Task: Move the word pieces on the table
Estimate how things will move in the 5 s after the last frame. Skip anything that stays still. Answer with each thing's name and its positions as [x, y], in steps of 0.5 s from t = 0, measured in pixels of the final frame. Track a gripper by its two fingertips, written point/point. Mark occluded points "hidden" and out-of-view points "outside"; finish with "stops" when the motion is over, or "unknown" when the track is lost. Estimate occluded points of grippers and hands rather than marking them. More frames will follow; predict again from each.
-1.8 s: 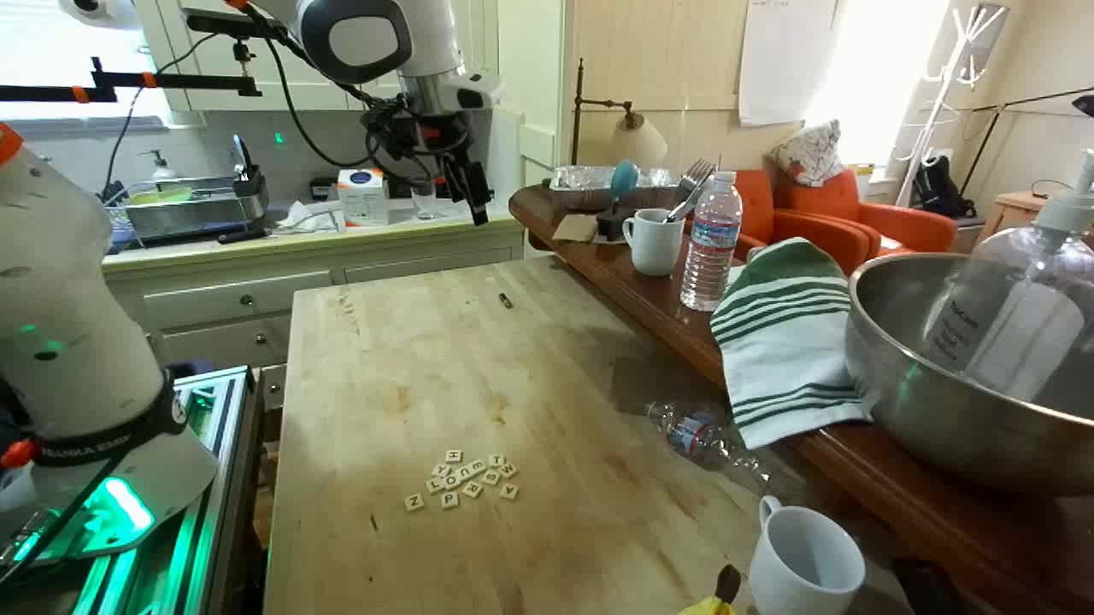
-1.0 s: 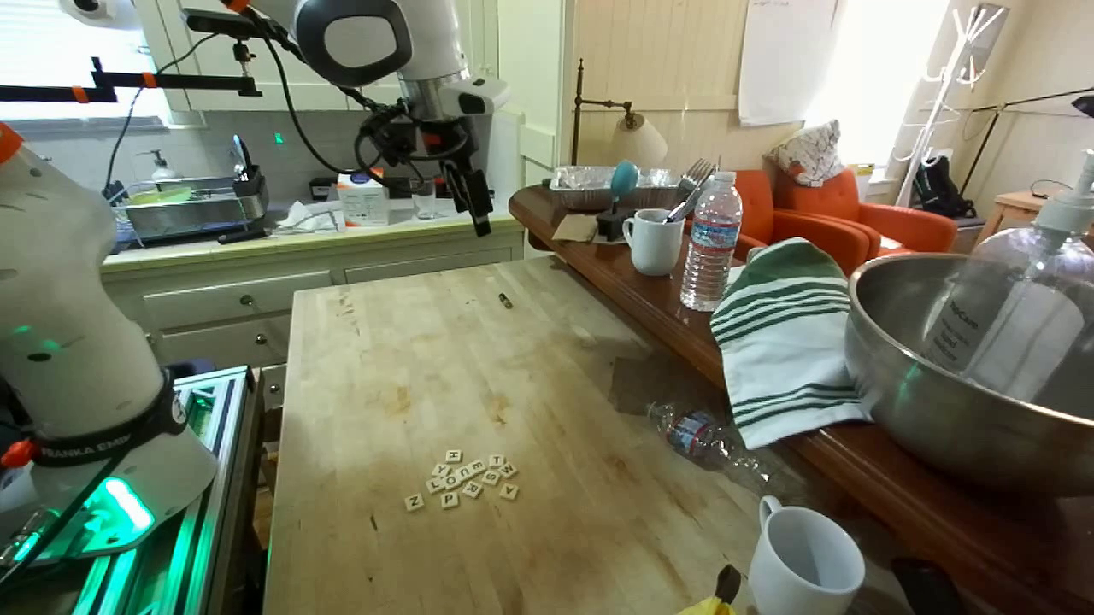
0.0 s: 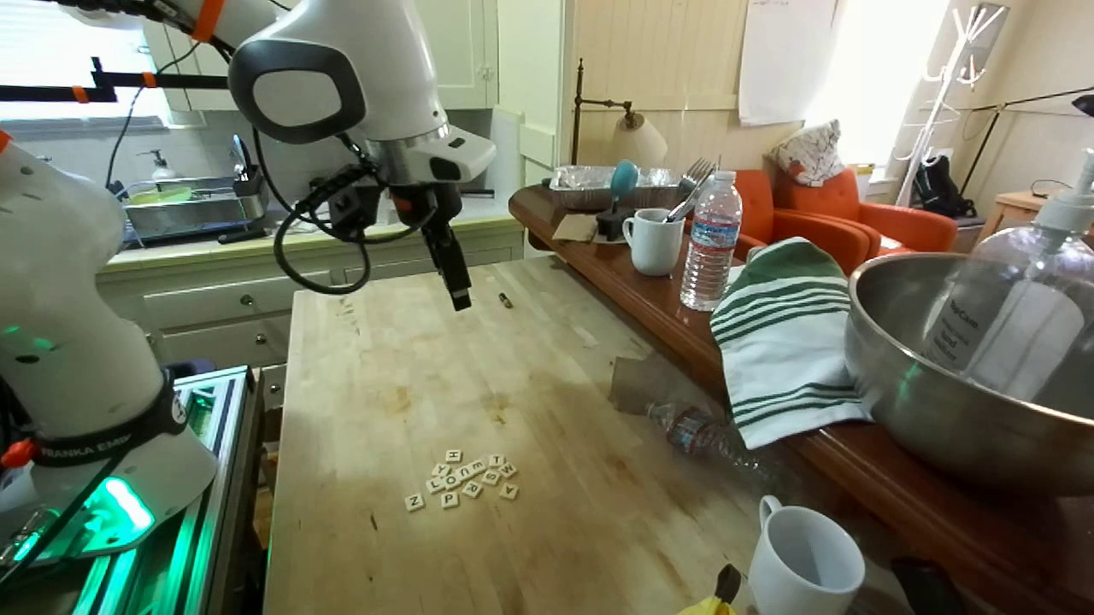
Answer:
cream letter tile: [453, 456] [453, 456] [453, 456] [453, 456] [453, 456] [453, 456] [453, 456] [453, 456] [455, 455] [460, 447] [463, 436]
gripper: [463, 308]/[447, 276] [432, 362]/[427, 324] [419, 382]/[420, 342] [421, 384]/[421, 345] [441, 406]/[433, 366] [451, 426]/[442, 404] [452, 436]/[452, 435] [455, 446]/[455, 446] [456, 453]/[456, 452] [464, 445]/[464, 445] [465, 432]/[465, 432]

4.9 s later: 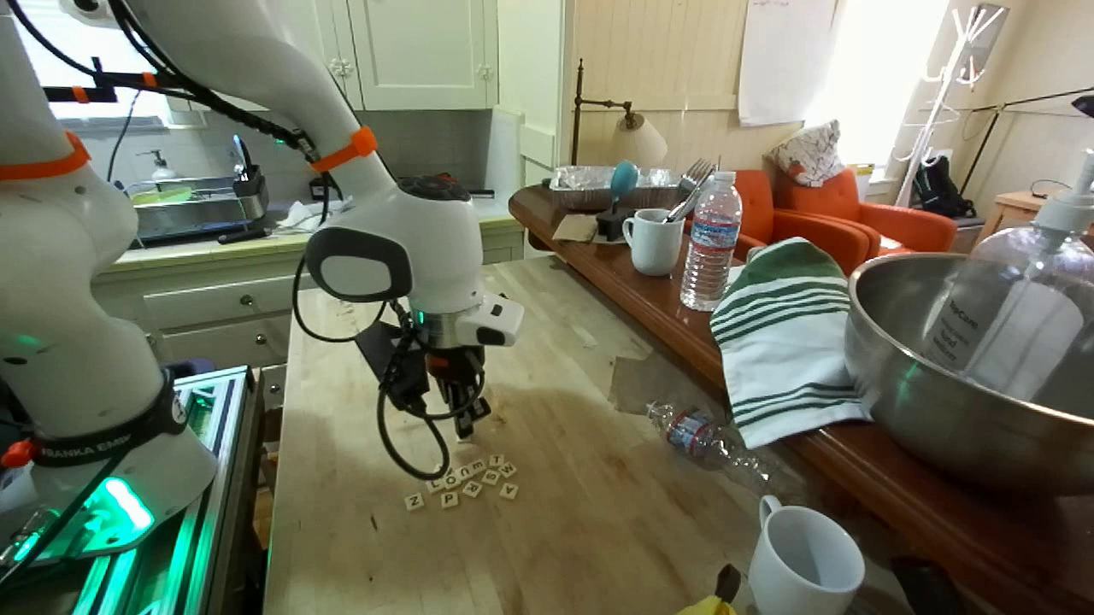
gripper: [465, 433]/[465, 433] [467, 424]/[467, 424] [467, 417]/[466, 417] [467, 415]/[466, 415] [468, 410]/[468, 410] [477, 402]/[477, 402] [482, 419]/[482, 418] [479, 444]/[479, 443] [476, 458]/[475, 458] stops

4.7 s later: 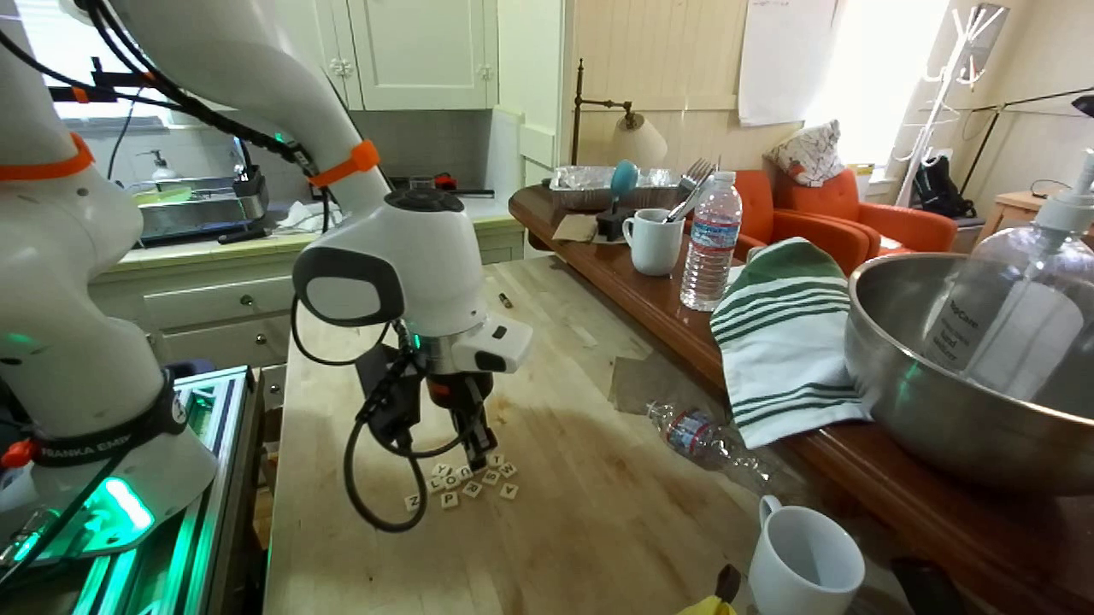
cream letter tile: [477, 466] [478, 459] [479, 452] [479, 448] [477, 442] [473, 435] [471, 432] [468, 427] stops
gripper: [477, 465]/[477, 465] [478, 462]/[478, 462] [479, 452]/[479, 451] [479, 445]/[479, 445] [479, 442]/[478, 441] [474, 433]/[474, 433] [470, 429]/[470, 428] stops

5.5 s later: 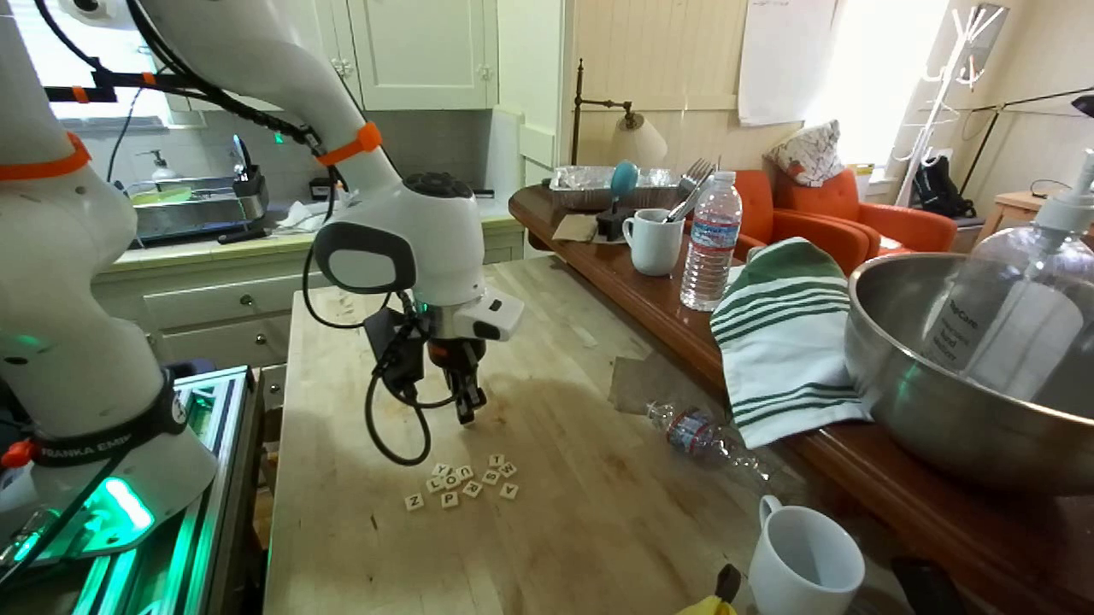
gripper: [466, 420]/[466, 419] [469, 415]/[469, 414] [479, 408]/[478, 408] [479, 436]/[479, 435] [470, 465]/[470, 464] [462, 478]/[462, 477] [457, 484]/[457, 483] stops

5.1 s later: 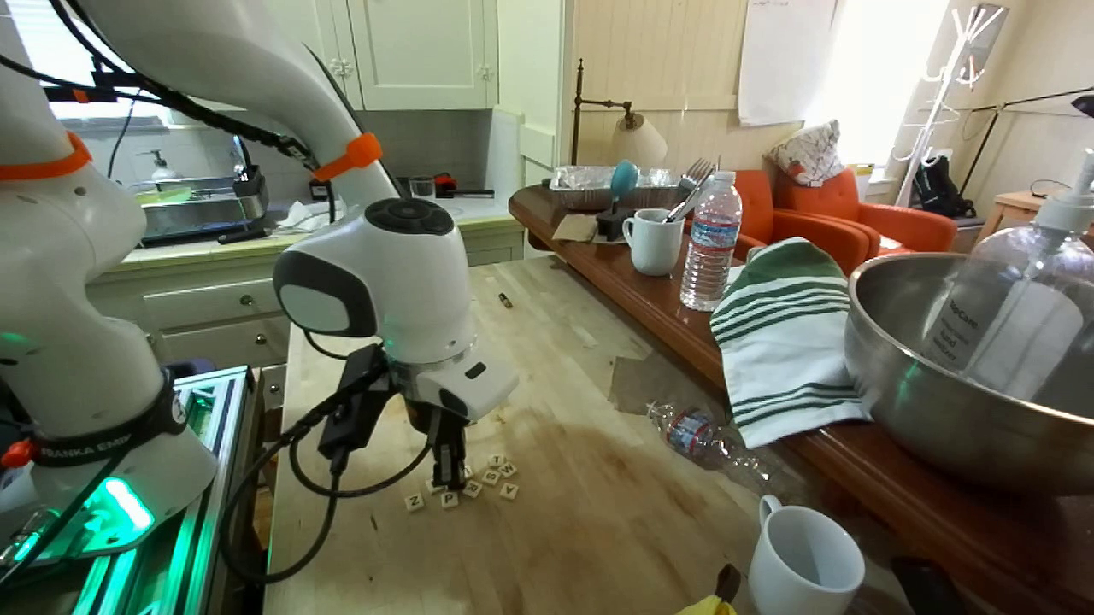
cream letter tile: [472, 489] [472, 489] [472, 489] [472, 489] [473, 489] [477, 487] [483, 479] [487, 463] [487, 454] [485, 447] [482, 439]
cream letter tile: [491, 477] [491, 477] [491, 477] [491, 477] [491, 477] [491, 476] [495, 469] [500, 455] stops
cream letter tile: [496, 460] [496, 460] [496, 460] [496, 460] [496, 460] [496, 459] [499, 456] [506, 444] stops
gripper: [456, 486]/[456, 485] [463, 480]/[463, 479] [461, 483]/[461, 482] [468, 480]/[468, 480] [471, 484]/[471, 483] [473, 483]/[473, 482] [479, 474]/[479, 474] [483, 461]/[483, 460] [482, 452]/[482, 451] [479, 440]/[479, 440] [477, 433]/[476, 433]

